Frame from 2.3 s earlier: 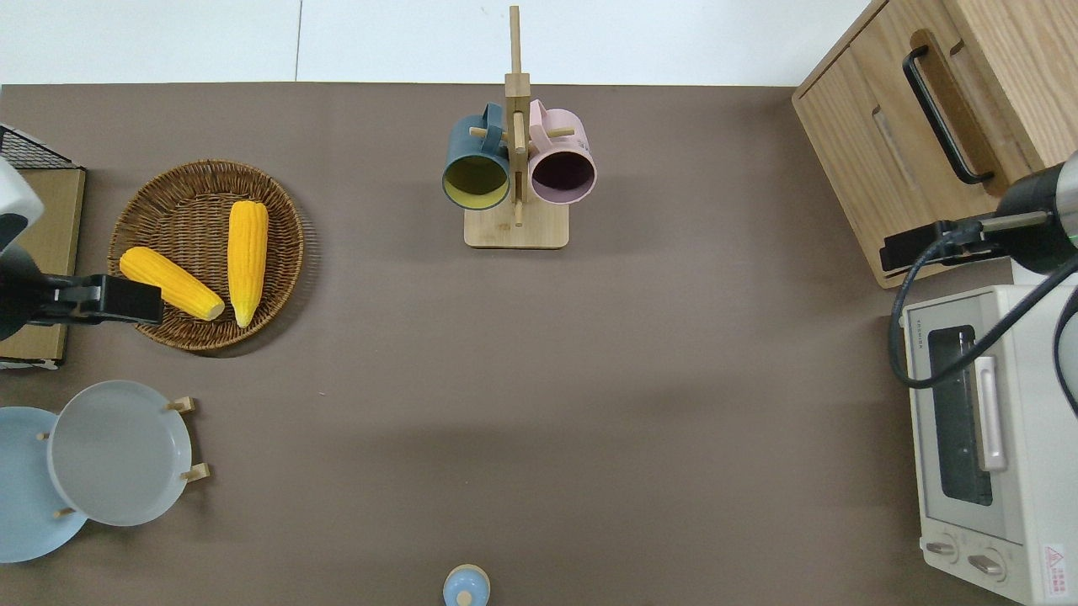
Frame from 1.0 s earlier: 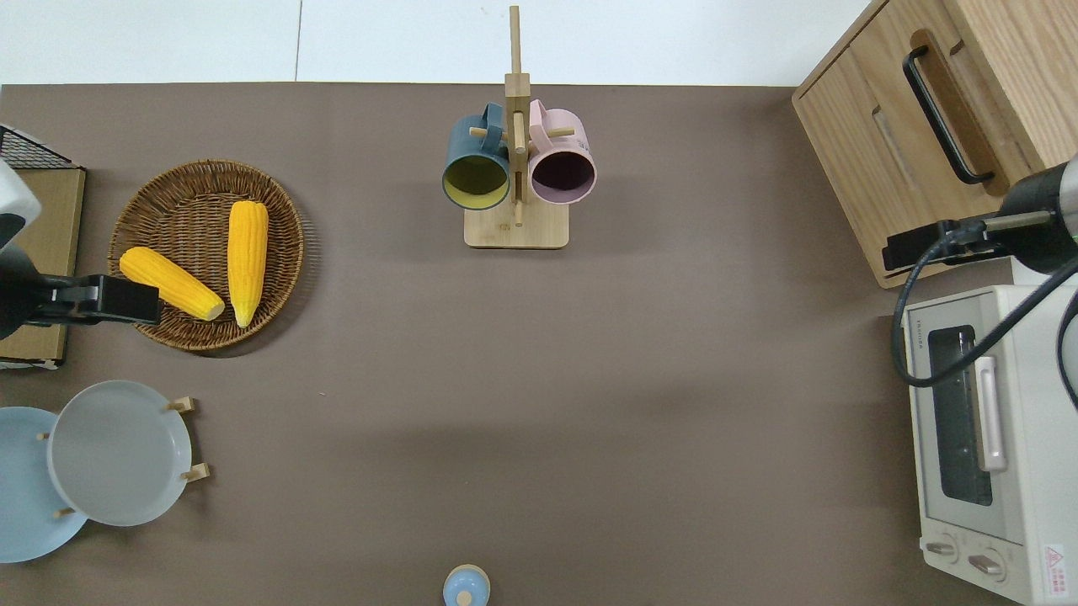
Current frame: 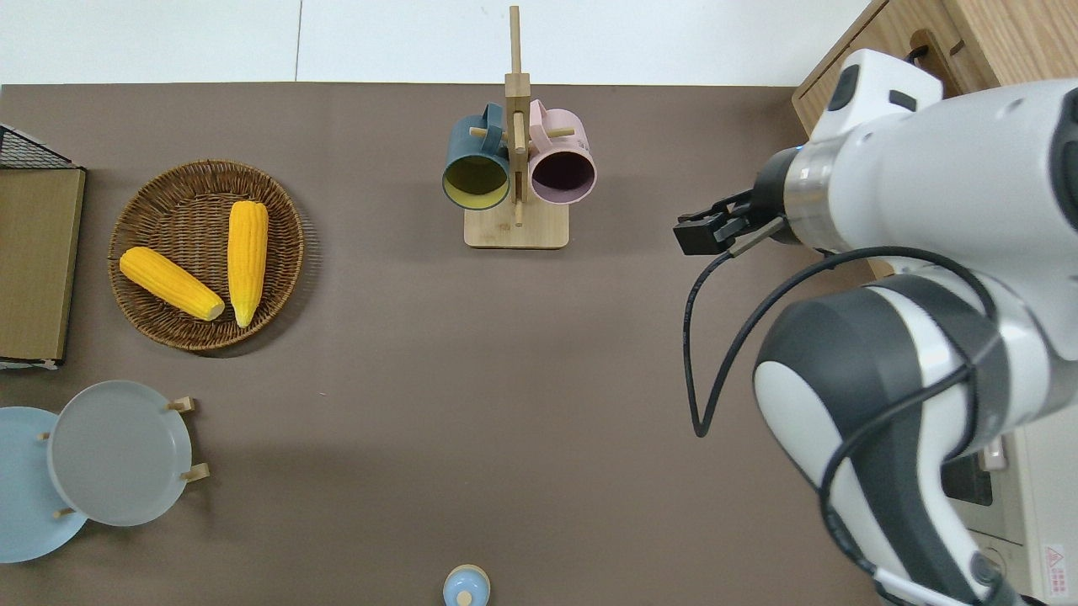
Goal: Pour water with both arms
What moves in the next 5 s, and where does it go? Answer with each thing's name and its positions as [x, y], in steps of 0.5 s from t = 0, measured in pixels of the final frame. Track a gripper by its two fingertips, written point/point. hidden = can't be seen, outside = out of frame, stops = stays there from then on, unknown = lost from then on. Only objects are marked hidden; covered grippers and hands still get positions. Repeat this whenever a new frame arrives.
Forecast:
right gripper: [675, 229]/[684, 253] [633, 217]/[649, 231] [591, 205]/[614, 209] [558, 194]/[587, 191] [562, 190]/[592, 187] [565, 186]/[597, 183] [566, 181]/[598, 178] stops

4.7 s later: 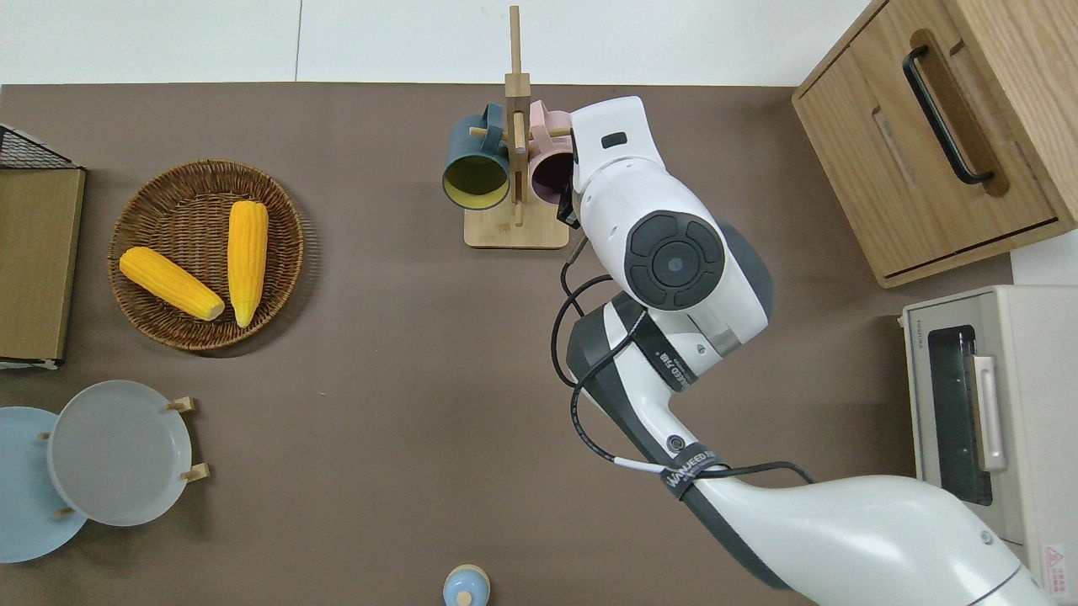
right gripper: [564, 175]/[596, 175] [569, 176]/[594, 180] [575, 176]/[591, 180] [579, 175]/[590, 181] [579, 175]/[591, 182] [579, 175]/[591, 182] [579, 175]/[591, 182] [580, 175]/[591, 182] [582, 174]/[594, 181] [584, 174]/[596, 181] [594, 174]/[606, 180]

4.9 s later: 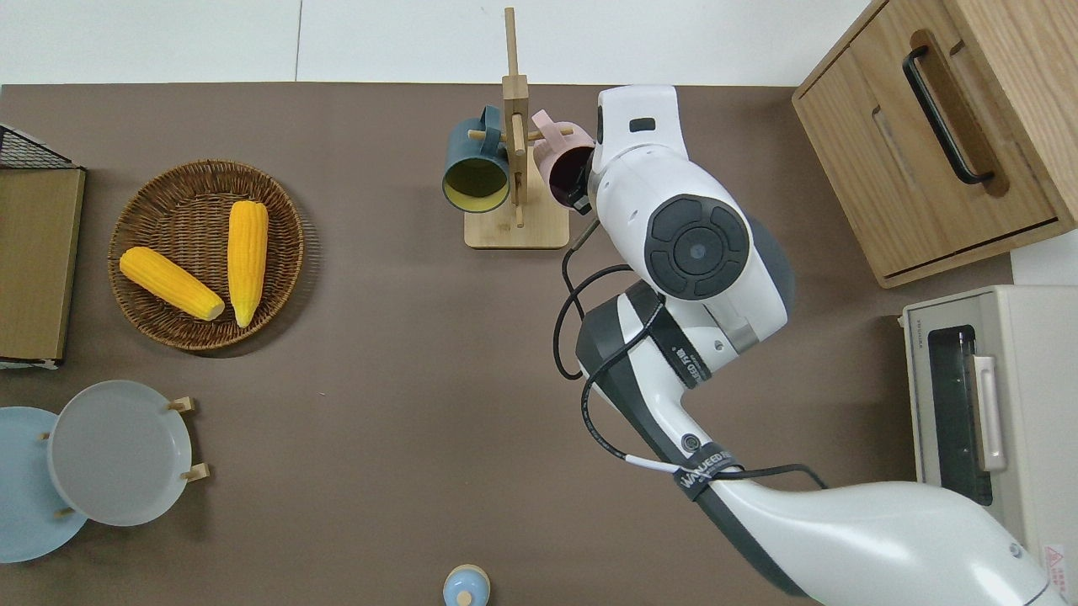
pink mug: [569, 162] [597, 163] [640, 163] [702, 185] [707, 242] [642, 297] [570, 334] [505, 355] [449, 351] [405, 347] [393, 352]
white and clear water bottle: hidden hidden hidden hidden hidden hidden hidden [3, 342] [26, 340] [91, 342] [115, 348]
left gripper: outside outside outside outside outside outside outside outside [49, 365]/[63, 335] [136, 377]/[150, 349] [160, 384]/[172, 354]
right gripper: [586, 173]/[598, 180] [615, 174]/[626, 181] [658, 175]/[670, 182] [721, 198]/[733, 205] [723, 251]/[734, 262] [654, 298]/[664, 311] [578, 327]/[588, 337] [506, 343]/[516, 350] [445, 338]/[455, 340] [398, 334]/[407, 332] [387, 339]/[394, 335]

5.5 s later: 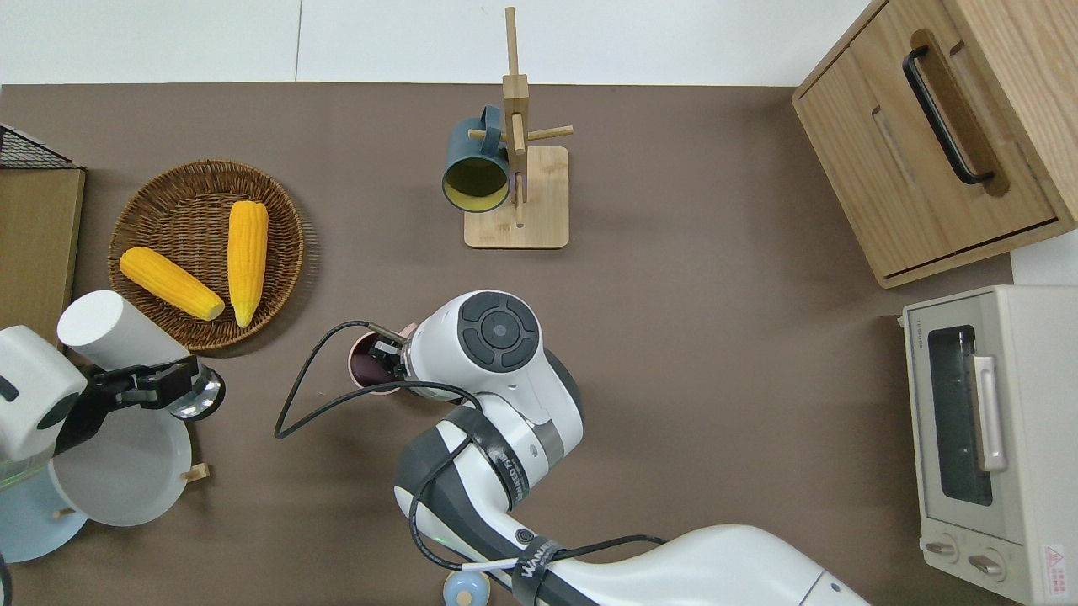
white and clear water bottle: [140, 355] [154, 356] [167, 357] [178, 360] [209, 370] [245, 386] [277, 402] [308, 419] [332, 431] [339, 435] [344, 438]
left gripper: [185, 391]/[195, 360] [202, 391]/[209, 361] [216, 392]/[220, 362] [227, 394]/[229, 364] [259, 405]/[256, 375] [291, 423]/[287, 392] [320, 439]/[316, 409] [349, 456]/[345, 426] [372, 466]/[367, 436] stops
right gripper: [374, 345]/[381, 338] [369, 342]/[376, 335] [364, 341]/[373, 332] [361, 344]/[374, 325] [385, 334]/[394, 315] [475, 316]/[480, 300] [610, 295]/[616, 293] [746, 274]/[752, 287] [844, 269]/[851, 293] [883, 274]/[886, 297] [888, 261]/[891, 284]

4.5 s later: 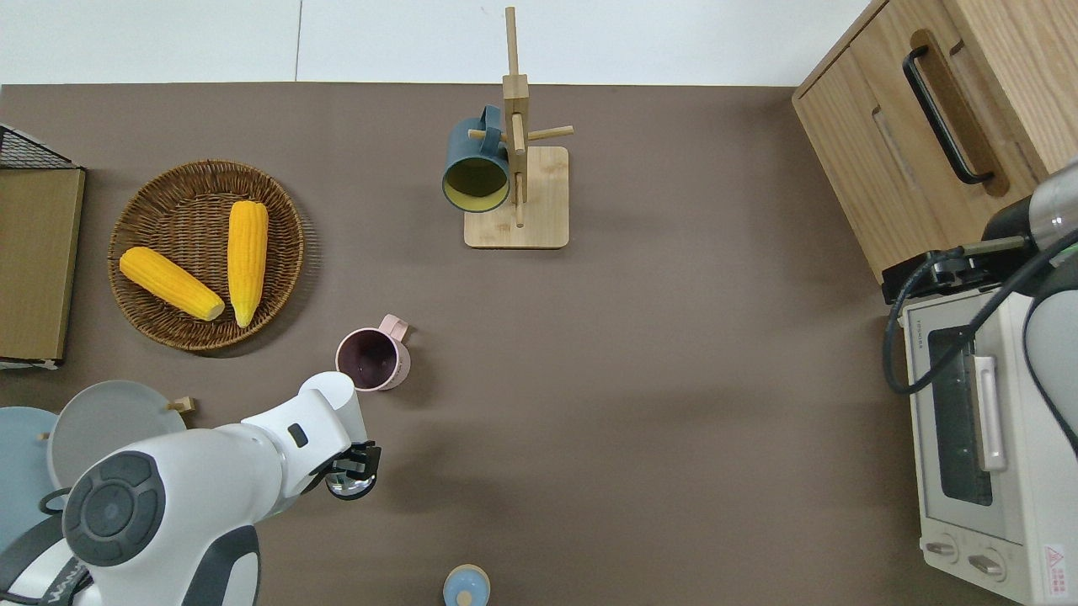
left gripper: [377, 468]/[371, 439] [380, 466]/[374, 441] [381, 464]/[374, 439] [381, 458]/[376, 434] [382, 453]/[377, 429] [381, 455]/[375, 431] [379, 456]/[374, 433] [380, 451]/[377, 424] stops

